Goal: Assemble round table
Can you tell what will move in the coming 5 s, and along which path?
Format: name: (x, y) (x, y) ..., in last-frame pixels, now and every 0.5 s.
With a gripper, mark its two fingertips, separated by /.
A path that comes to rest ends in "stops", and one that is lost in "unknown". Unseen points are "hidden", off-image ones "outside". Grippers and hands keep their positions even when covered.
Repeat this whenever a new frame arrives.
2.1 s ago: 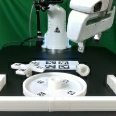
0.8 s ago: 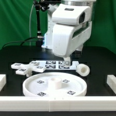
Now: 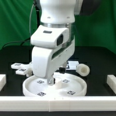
white round tabletop: (55, 86) (55, 86) (55, 86) (54, 86) (62, 86) (76, 86) (82, 86) stops
gripper: (53, 82)/(62, 73) (51, 90)/(60, 79) (50, 90)/(58, 82) (51, 89)/(57, 82) (59, 89)/(65, 82) (73, 88)/(78, 82) (79, 88)/(84, 82) (79, 89)/(84, 82) (76, 75)/(86, 67) (77, 67)/(89, 61) (75, 66)/(91, 63)

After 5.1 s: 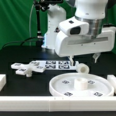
white cylindrical table leg: (82, 68) (82, 68) (82, 68) (82, 68) hidden hidden (84, 58) (86, 57) (87, 57) (87, 58) (84, 60)
gripper: (75, 66)/(92, 63) (75, 66)/(93, 65) (76, 66)/(94, 65) (75, 69)/(92, 69) (74, 72)/(91, 72) (77, 72)/(88, 72) (79, 59)/(90, 57) (80, 63)/(91, 61) (85, 54)/(97, 51) (82, 55)/(95, 53) (80, 57)/(93, 55)

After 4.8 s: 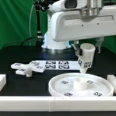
white cylindrical table leg: (86, 58) (82, 63) (82, 65) (82, 67) (82, 69) (82, 69) (82, 69) (82, 69) (82, 69) (80, 69) (80, 69)
gripper: (81, 55)/(94, 53) (77, 58)/(90, 57) (78, 60)/(90, 59) (77, 63)/(89, 62) (77, 65)/(89, 64) (73, 61)/(92, 60) (73, 59)/(92, 58) (74, 61)/(93, 58) (74, 64)/(93, 60) (75, 65)/(87, 62) (75, 64)/(87, 62)

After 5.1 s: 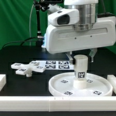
gripper: (75, 64)/(88, 62) (74, 63)/(88, 64) (77, 62)/(87, 64) (80, 62)/(85, 65) (84, 62)/(82, 66) (84, 62)/(85, 66) (79, 63)/(91, 65) (77, 63)/(96, 64) (77, 63)/(99, 61) (77, 64)/(98, 61) (81, 65)/(97, 61)

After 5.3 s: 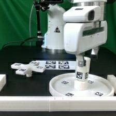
gripper: (83, 66)/(93, 61) (87, 68)/(89, 62) (89, 70)/(83, 63) (88, 71)/(80, 64) (86, 70)/(81, 66) (83, 70)/(82, 66) (80, 70)/(86, 66) (78, 69)/(88, 67) (75, 69)/(89, 68) (75, 68)/(88, 69) (76, 68)/(87, 69)

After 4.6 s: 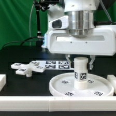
gripper: (75, 68)/(88, 69) (77, 68)/(87, 70) (80, 67)/(85, 70) (78, 67)/(92, 70) (76, 68)/(95, 69) (76, 68)/(97, 66) (76, 69)/(95, 65) (78, 70)/(91, 64) (83, 70)/(86, 64) (89, 71)/(82, 65) (88, 71)/(79, 65)

